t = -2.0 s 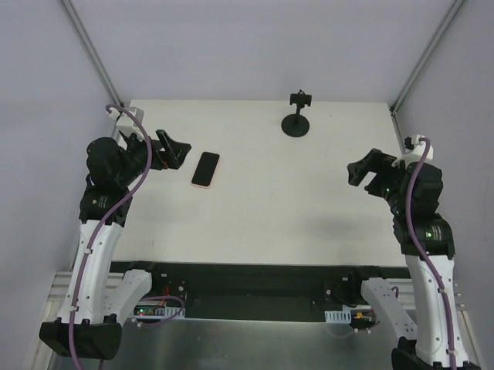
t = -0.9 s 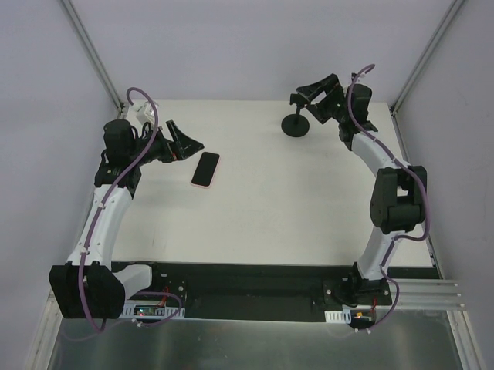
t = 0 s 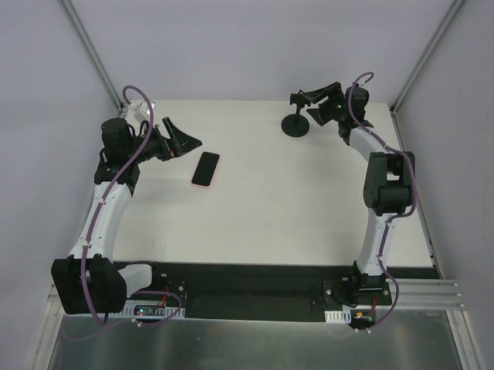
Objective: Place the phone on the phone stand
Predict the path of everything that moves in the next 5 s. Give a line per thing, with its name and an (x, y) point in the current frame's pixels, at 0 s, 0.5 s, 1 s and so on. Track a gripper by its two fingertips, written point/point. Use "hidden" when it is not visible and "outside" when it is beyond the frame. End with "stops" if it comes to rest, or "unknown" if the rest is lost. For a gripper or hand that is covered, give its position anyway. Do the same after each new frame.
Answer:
black phone stand with round base: (296, 116) (296, 116) (292, 127) (285, 144) (278, 160) (280, 173) stops
robot's left gripper: (187, 144)/(201, 140) (187, 144)/(201, 140) (189, 146)/(202, 141) (189, 146)/(202, 141) (192, 150)/(204, 144) (197, 166)/(213, 159) (191, 166)/(215, 167) (192, 169)/(214, 174) (196, 169)/(219, 174) (197, 169)/(219, 175) (202, 170)/(216, 174)
robot's right gripper: (304, 95)/(308, 109) (304, 93)/(308, 106) (304, 94)/(306, 103) (303, 101)/(304, 109) (279, 140)/(281, 147) (288, 155)/(289, 162) (286, 150)/(287, 165) (300, 145)/(304, 154) (294, 145)/(302, 154) (291, 145)/(300, 154) (289, 144)/(302, 152)

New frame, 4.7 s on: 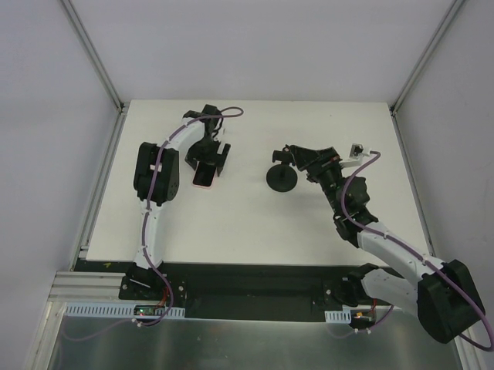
black phone in pink case: (205, 170) (203, 158) (200, 147) (201, 139) (209, 140) (215, 141) (236, 147) (247, 147) (250, 147) (244, 157) (239, 160)
robot's left gripper: (197, 169)/(219, 175) (202, 169)/(217, 174) (197, 151)/(215, 156) (192, 139)/(211, 138) (203, 144)/(221, 141) (210, 144)/(227, 141) (216, 139)/(237, 140) (229, 141)/(244, 147) (238, 145)/(243, 156) (240, 149)/(241, 161) (237, 148)/(237, 160)
robot's right gripper: (291, 146)/(301, 154) (283, 141)/(298, 148) (264, 145)/(287, 146) (218, 166)/(241, 156) (215, 163)/(233, 154) (214, 159)/(221, 156) (238, 162)/(240, 161) (254, 157)/(255, 156) (255, 164)/(256, 163) (251, 171)/(251, 169) (244, 173)/(244, 171)

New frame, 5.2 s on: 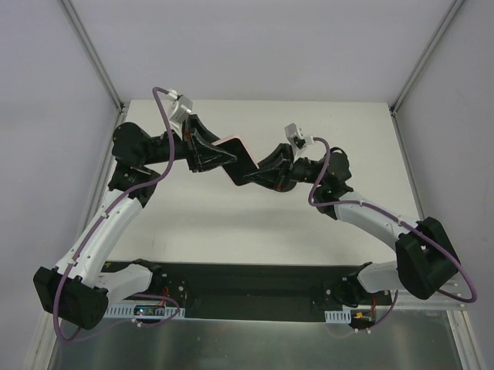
black phone in pink case: (237, 160) (238, 161) (237, 163) (233, 164) (233, 169) (230, 165) (233, 166) (231, 166) (231, 166) (233, 167) (239, 175)
black phone stand with round base: (283, 170) (283, 170) (283, 170) (283, 170) (283, 170) (283, 170) (283, 170) (283, 170) (283, 170) (281, 170) (261, 179)
robot's left gripper: (237, 150)/(237, 156) (236, 150)/(236, 152) (237, 151)/(237, 153) (239, 152)/(239, 157) (238, 152)/(239, 153) (235, 144)/(236, 145) (242, 152)/(243, 153) (239, 150)/(240, 151) (239, 151)/(241, 152) (241, 153)/(242, 154) (248, 162)/(249, 163)
robot's right gripper: (243, 174)/(243, 172) (241, 175)/(241, 173) (238, 174)/(238, 171) (235, 177)/(234, 175) (235, 177)/(240, 157) (261, 176)/(280, 162) (287, 177)/(314, 177) (288, 161)/(307, 163) (289, 158)/(301, 158) (294, 160)/(296, 160) (272, 166)/(272, 166)

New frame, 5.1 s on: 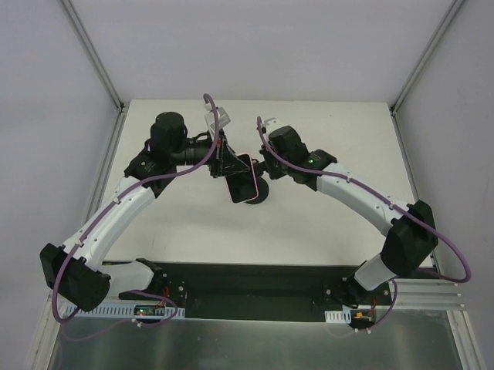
black phone in pink case: (241, 178) (248, 180) (256, 183) (262, 185) (262, 187) (262, 187) (259, 188) (257, 186) (254, 172) (247, 151) (246, 173)
black phone stand with round base: (254, 183) (249, 188) (244, 193) (240, 197) (239, 198) (236, 201) (234, 202) (240, 196) (246, 180) (239, 166) (242, 185)
robot's left gripper: (250, 164)/(250, 166) (260, 191)/(259, 193) (273, 180)/(273, 182) (272, 179)/(272, 181) (273, 179)/(273, 182) (274, 180)/(273, 182) (270, 180)/(269, 182) (268, 181)/(267, 183) (256, 171)/(258, 173) (246, 144)/(248, 145) (250, 163)/(252, 165)
robot's right gripper: (268, 168)/(268, 168) (257, 176)/(257, 176) (255, 179)/(256, 178) (256, 178)/(257, 178) (256, 179)/(257, 178) (255, 181)/(256, 181) (254, 183)/(254, 182) (257, 182)/(257, 182) (271, 180)/(272, 180) (260, 183)/(260, 183) (279, 170)/(298, 163)

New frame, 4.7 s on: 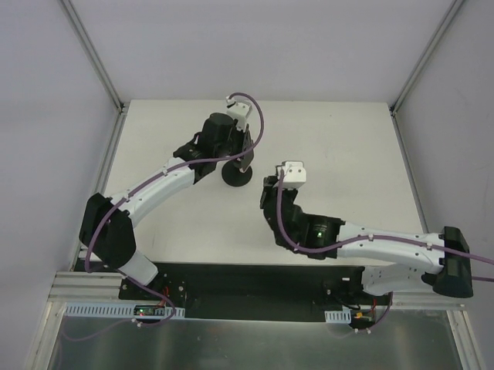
black phone in pink case: (246, 151) (246, 187) (246, 202) (246, 202) (247, 199) (248, 195) (246, 195) (246, 196) (245, 197) (259, 189) (333, 165)
black phone stand with round base: (238, 164) (245, 198) (248, 212) (248, 213) (250, 210) (251, 207) (250, 207) (251, 208) (252, 209) (264, 204) (332, 185)
robot's left gripper: (245, 144)/(247, 146) (252, 182)/(253, 184) (254, 196)/(254, 198) (254, 195)/(255, 197) (254, 186)/(256, 195) (224, 150)/(240, 178) (198, 143)/(223, 157) (199, 143)/(223, 157) (200, 143)/(224, 157) (202, 144)/(226, 158) (204, 145)/(228, 158)
robot's right gripper: (267, 177)/(271, 177) (271, 185)/(289, 172) (255, 214)/(261, 196) (250, 207)/(252, 202) (252, 204)/(254, 199) (254, 206)/(272, 188) (250, 201)/(273, 186) (248, 197)/(259, 187) (243, 191)/(249, 185) (251, 184)/(252, 182) (341, 153)/(344, 153)

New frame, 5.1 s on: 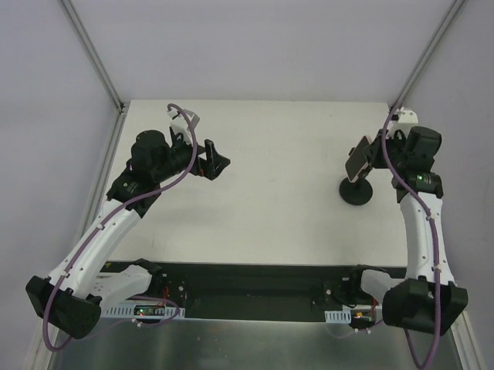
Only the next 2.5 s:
black phone in pink case: (359, 159) (383, 146) (390, 143) stops
black phone stand with round base: (357, 180) (378, 168) (383, 165) stops
robot's left gripper: (206, 148)/(230, 159) (231, 167)/(252, 185) (243, 177)/(262, 203) (240, 176)/(260, 201) (239, 175)/(259, 200) (234, 173)/(256, 197)
robot's right gripper: (365, 149)/(367, 149) (394, 134)/(397, 134) (408, 131)/(410, 131) (397, 130)/(412, 129) (385, 116)/(420, 119) (335, 188)/(362, 191)

